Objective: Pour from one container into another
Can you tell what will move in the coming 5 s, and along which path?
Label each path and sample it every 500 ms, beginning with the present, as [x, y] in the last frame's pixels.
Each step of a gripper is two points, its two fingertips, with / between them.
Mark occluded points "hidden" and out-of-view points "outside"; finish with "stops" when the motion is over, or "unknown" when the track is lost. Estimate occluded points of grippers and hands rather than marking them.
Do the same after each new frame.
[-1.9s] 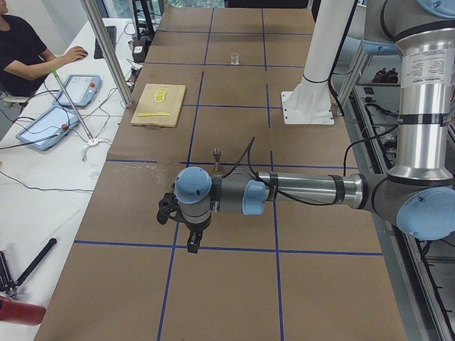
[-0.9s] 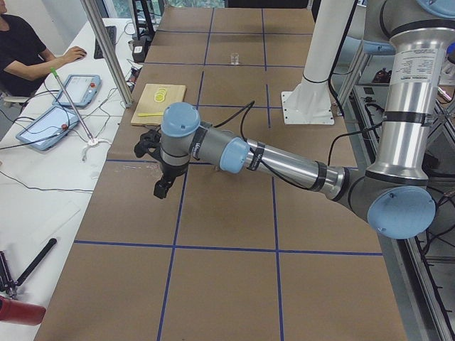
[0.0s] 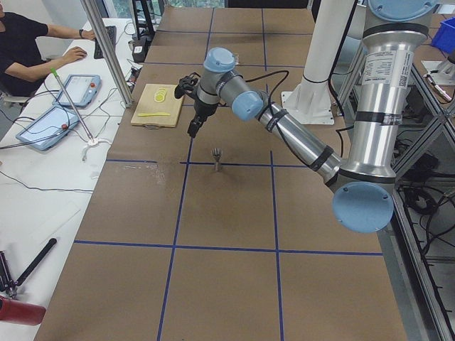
steel jigger: [217, 159] [217, 159] [217, 159] [217, 159] [217, 159] [217, 159] [217, 159] [217, 159] [217, 159] [216, 156] [215, 148]
robot's left gripper: [191, 138]/[202, 123] [215, 133]/[221, 116] [228, 141]/[231, 124] [240, 153]/[239, 138] [236, 165]/[233, 150] [229, 165]/[227, 150] [226, 163]/[224, 148] [220, 163]/[218, 149] [215, 165]/[213, 151] [214, 164]/[212, 154] [212, 164]/[211, 161]
robot's right gripper: outside outside outside outside outside [224, 8]/[225, 3] [228, 18]/[229, 13] [232, 25]/[233, 20] [234, 28]/[235, 23] [237, 34]/[237, 28] [238, 36]/[238, 30]

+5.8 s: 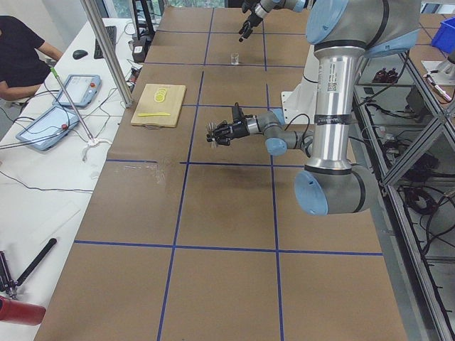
steel jigger: [212, 135] [212, 135] [213, 134] [213, 135] [213, 136] [213, 138] [213, 139] [215, 128] [219, 111] [223, 93] [225, 87]
small clear glass: [235, 59] [235, 59] [235, 59] [235, 59] [235, 59] [235, 59] [235, 59] [233, 57] [229, 55] [226, 52] [224, 49]
robot's left gripper: [207, 140]/[207, 137] [208, 134]/[208, 130] [209, 138]/[209, 135] [209, 139]/[209, 136] [209, 140]/[209, 137] [209, 143]/[209, 140] [209, 144]/[209, 140] [209, 140]/[209, 137] [209, 119]/[210, 116] [217, 96]/[219, 94] [226, 84]/[228, 82]
robot's right gripper: [239, 41]/[239, 35] [236, 46]/[236, 40] [235, 53]/[235, 47] [235, 59]/[235, 51] [235, 62]/[234, 54] [234, 64]/[234, 56] [234, 64]/[233, 58] [233, 62]/[232, 58] [231, 58]/[230, 53] [226, 55]/[224, 49] [223, 56]/[219, 51]

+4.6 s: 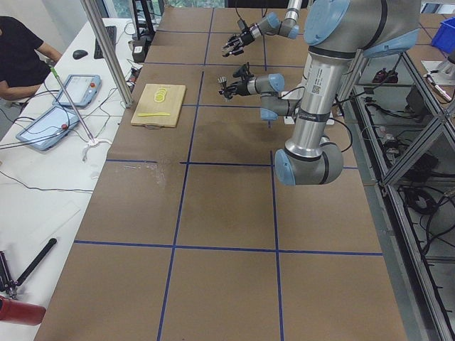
steel jigger: [224, 89] [226, 87] [227, 84] [229, 82] [228, 80] stops
robot's left gripper: [220, 93]/[222, 91] [227, 83]/[230, 81] [227, 85]/[230, 83] [225, 85]/[228, 83] [224, 82]/[227, 81] stops
robot's right gripper: [224, 55]/[222, 50] [223, 56]/[219, 51] [223, 54]/[218, 50] [221, 48]/[215, 43] [222, 51]/[215, 46] [226, 57]/[220, 52] [227, 58]/[220, 53] [224, 59]/[217, 53] stops

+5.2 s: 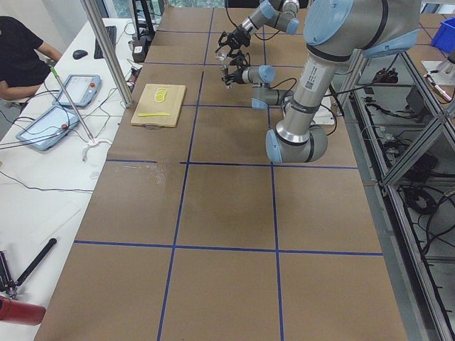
steel jigger: [227, 77] [227, 77] [227, 77] [224, 78] [221, 79] [218, 81] [213, 92] [207, 104] [205, 125] [203, 144] [201, 155]
small clear glass: [221, 54] [221, 54] [221, 53] [222, 50] [223, 46] [223, 42] [226, 39] stops
robot's left gripper: [223, 80]/[225, 78] [223, 79]/[225, 78] [223, 79]/[225, 78] [223, 79]/[225, 77] [221, 80]/[223, 78] [214, 83]/[217, 81] [208, 89]/[210, 88] [203, 108]/[205, 106] [202, 132]/[204, 129] [197, 148]/[198, 145] [197, 161]/[197, 157]
robot's right gripper: [220, 59]/[214, 52] [219, 57]/[213, 50] [220, 57]/[214, 51] [221, 58]/[215, 51] [220, 56]/[215, 48] [222, 47]/[217, 39] [225, 40]/[222, 34] [227, 41]/[225, 36] [228, 42]/[228, 39] stops

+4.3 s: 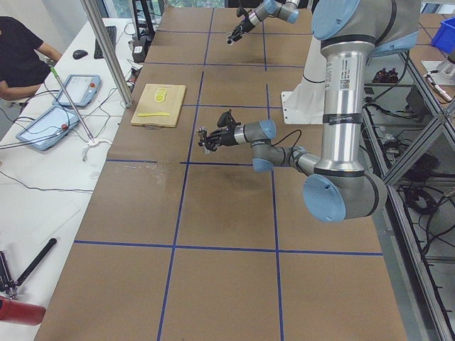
steel jigger: [204, 140] [200, 153] [205, 155] [211, 155] [217, 156] [217, 157] stops
small clear glass: [230, 40] [229, 40] [228, 40] [229, 40] [229, 40] [230, 41] [230, 41] [231, 42] [232, 45] [233, 47] [234, 50]
robot's left gripper: [199, 144]/[201, 141] [195, 158]/[195, 154] [203, 161]/[204, 158] [210, 160]/[210, 157] [213, 159]/[213, 156] [213, 161]/[213, 157] [213, 162]/[213, 158] [214, 165]/[215, 156] [218, 166]/[221, 151] [224, 167]/[228, 152] [231, 169]/[235, 154]
robot's right gripper: [227, 43]/[228, 39] [225, 44]/[226, 40] [225, 44]/[226, 40] [225, 44]/[226, 40] [226, 44]/[227, 40] [226, 45]/[227, 41] [227, 45]/[228, 41] [228, 46]/[228, 42] [228, 48]/[229, 43] [229, 50]/[230, 45] [231, 54]/[231, 50]

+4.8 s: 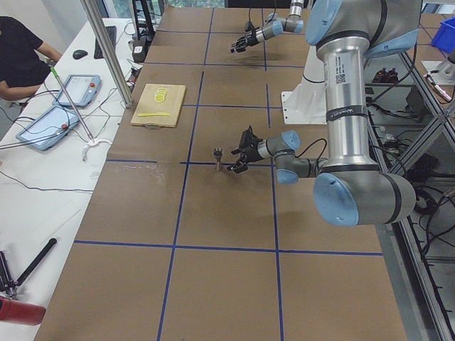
robot's left gripper: [228, 168]/[232, 154] [233, 168]/[238, 153] [236, 164]/[241, 149] [240, 158]/[246, 143] [244, 151]/[250, 136] [249, 138]/[256, 123] [251, 134]/[258, 118] [252, 135]/[259, 119] [243, 137]/[252, 122] [216, 145]/[229, 132] [184, 174]/[199, 158]
robot's right gripper: [230, 52]/[231, 47] [231, 58]/[232, 53] [232, 60]/[232, 55] [232, 60]/[233, 55] [233, 61]/[234, 53] [237, 59]/[238, 51] [247, 53]/[247, 46] [263, 47]/[263, 40] [258, 37]/[258, 28] [245, 24]/[244, 14] [235, 10]/[233, 2]

